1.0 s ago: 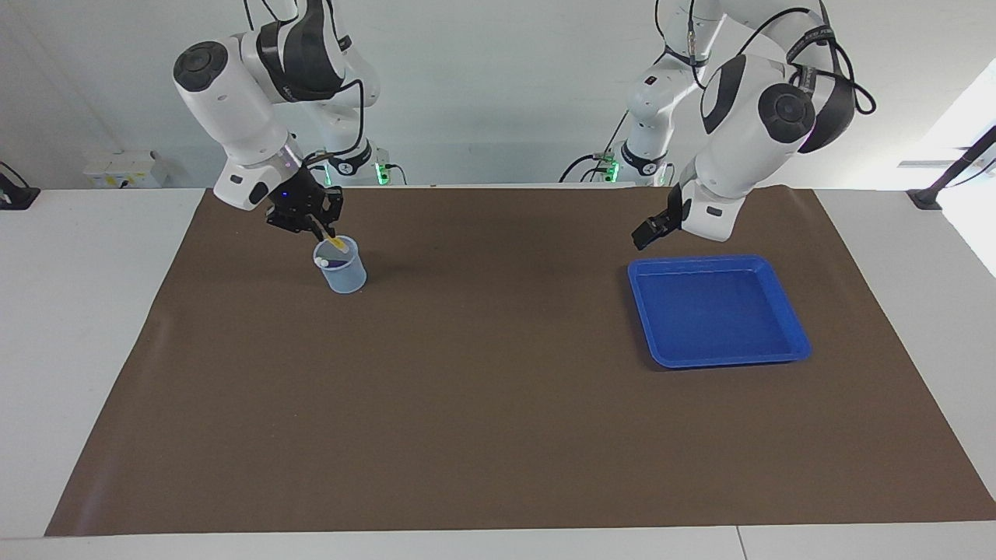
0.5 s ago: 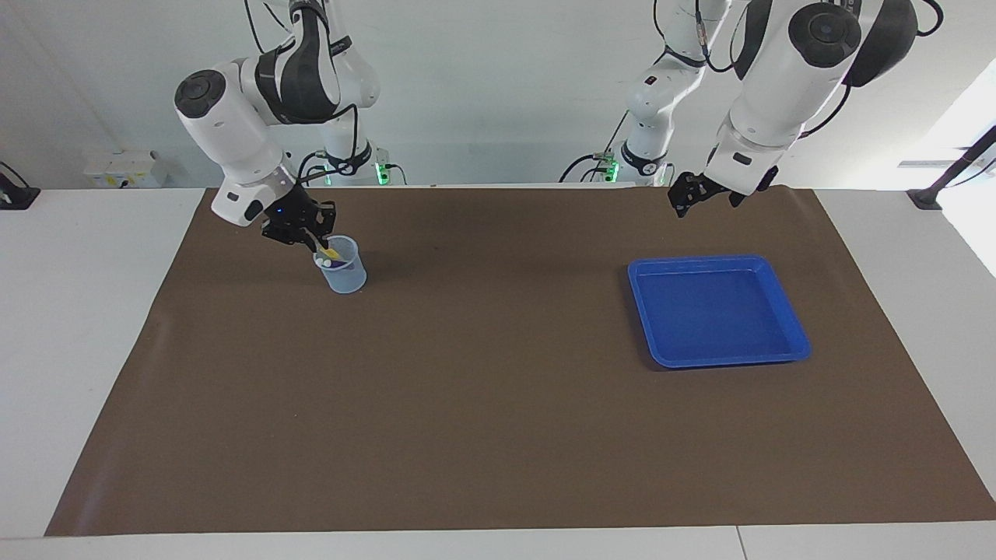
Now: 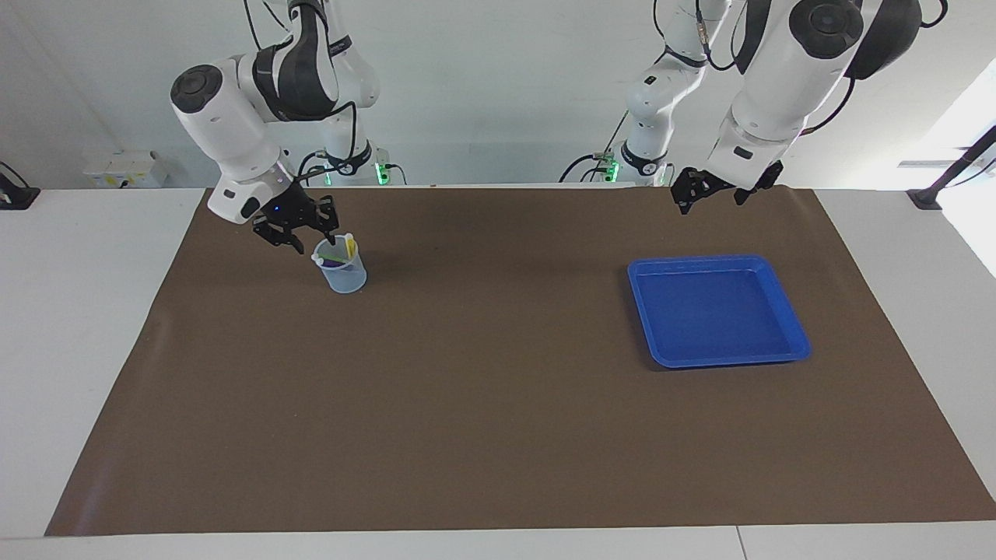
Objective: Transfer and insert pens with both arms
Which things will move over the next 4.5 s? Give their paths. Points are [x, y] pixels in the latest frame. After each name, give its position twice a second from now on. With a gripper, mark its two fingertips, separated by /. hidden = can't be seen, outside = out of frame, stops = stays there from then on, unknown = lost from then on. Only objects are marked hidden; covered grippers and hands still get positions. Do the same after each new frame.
robot's left gripper: [689, 213]/[740, 203] [717, 186]/[773, 180] [717, 180]/[771, 179] [705, 190]/[757, 191] [701, 186]/[754, 188] [702, 187]/[754, 188] [707, 194]/[760, 196] stops
robot's right gripper: [298, 248]/[335, 238] [248, 215]/[299, 204] [218, 209]/[273, 201] [222, 216]/[276, 211] [224, 217]/[278, 215] [221, 220]/[274, 219] [220, 221]/[272, 220] [204, 218]/[256, 219] [187, 208]/[242, 210] [185, 207]/[240, 209]

